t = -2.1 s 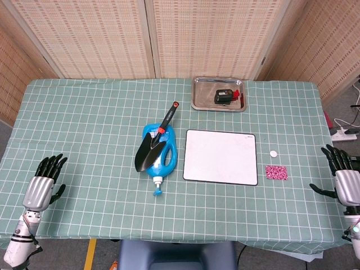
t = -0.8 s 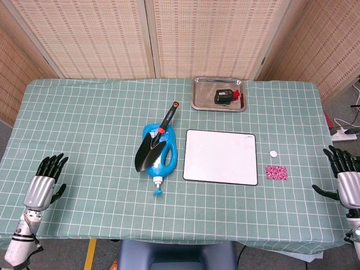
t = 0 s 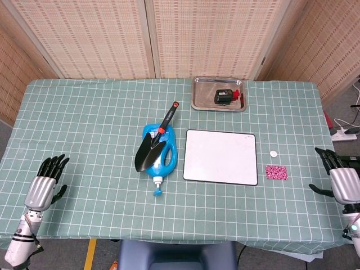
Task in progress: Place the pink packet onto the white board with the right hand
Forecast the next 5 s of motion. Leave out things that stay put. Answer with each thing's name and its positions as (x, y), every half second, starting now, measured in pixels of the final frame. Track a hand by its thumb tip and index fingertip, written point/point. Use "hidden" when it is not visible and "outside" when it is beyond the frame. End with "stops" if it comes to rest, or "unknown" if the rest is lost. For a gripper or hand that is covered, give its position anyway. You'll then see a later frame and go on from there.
right hand: (309, 184)/(315, 148) (295, 176)/(293, 155) (294, 181)/(291, 161) (289, 182)/(289, 167) (286, 185)/(282, 159) (287, 185)/(282, 160) (285, 181)/(282, 163) (284, 181)/(281, 164) (283, 182)/(280, 164) (281, 182)/(278, 164) (280, 181)/(277, 164)

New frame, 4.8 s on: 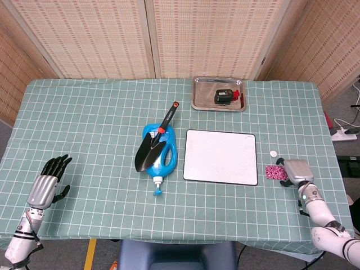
pink patterned packet: (276, 173) (275, 172) (267, 168) (242, 160) (227, 158) stops
right hand: (280, 181)/(277, 164) (279, 180)/(276, 165) (272, 175)/(269, 160) (247, 168)/(243, 153) (232, 167)/(227, 148) (239, 165)/(234, 143) (270, 161)/(270, 146) (278, 158)/(279, 148) (274, 158)/(274, 148) stops

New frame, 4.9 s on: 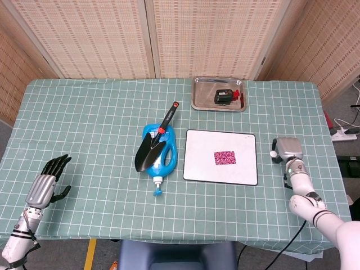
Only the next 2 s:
small white round magnet: (273, 154) (271, 153) (245, 153) (229, 157) (227, 157)
right hand: (272, 158)/(273, 150) (270, 157)/(271, 149) (245, 157)/(244, 149) (230, 161)/(228, 152) (228, 163)/(224, 149)

